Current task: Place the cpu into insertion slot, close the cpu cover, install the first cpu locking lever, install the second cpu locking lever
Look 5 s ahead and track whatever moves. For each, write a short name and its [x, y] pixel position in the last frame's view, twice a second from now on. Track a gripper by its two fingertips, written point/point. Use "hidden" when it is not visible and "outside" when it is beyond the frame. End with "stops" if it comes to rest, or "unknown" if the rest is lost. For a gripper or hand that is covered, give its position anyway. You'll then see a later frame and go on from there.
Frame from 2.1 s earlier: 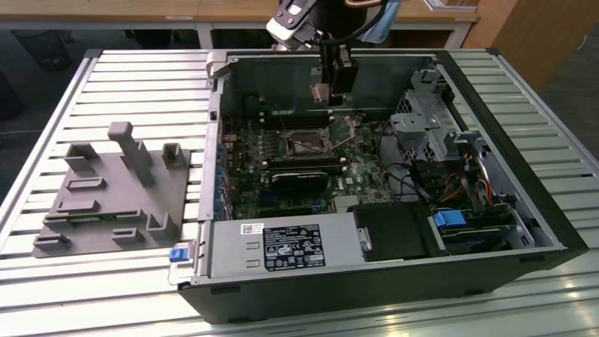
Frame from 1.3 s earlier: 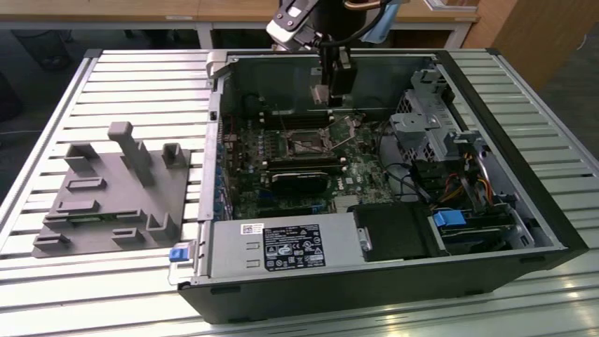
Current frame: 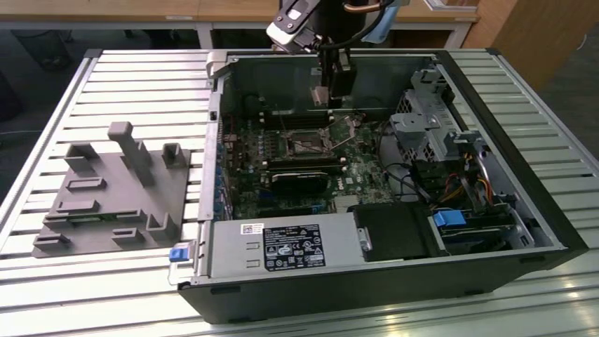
silver CPU chip: [324, 95] [324, 96] [324, 97] [324, 97] [324, 98] [323, 99] [323, 100] [323, 103] [323, 105] stops
gripper: [332, 117]/[326, 99] [332, 118]/[326, 99] [332, 118]/[326, 100] [331, 119]/[326, 101] [331, 120]/[326, 101] [331, 121]/[326, 102] [331, 122]/[326, 104] [331, 125]/[325, 107] [330, 127]/[325, 109] stops

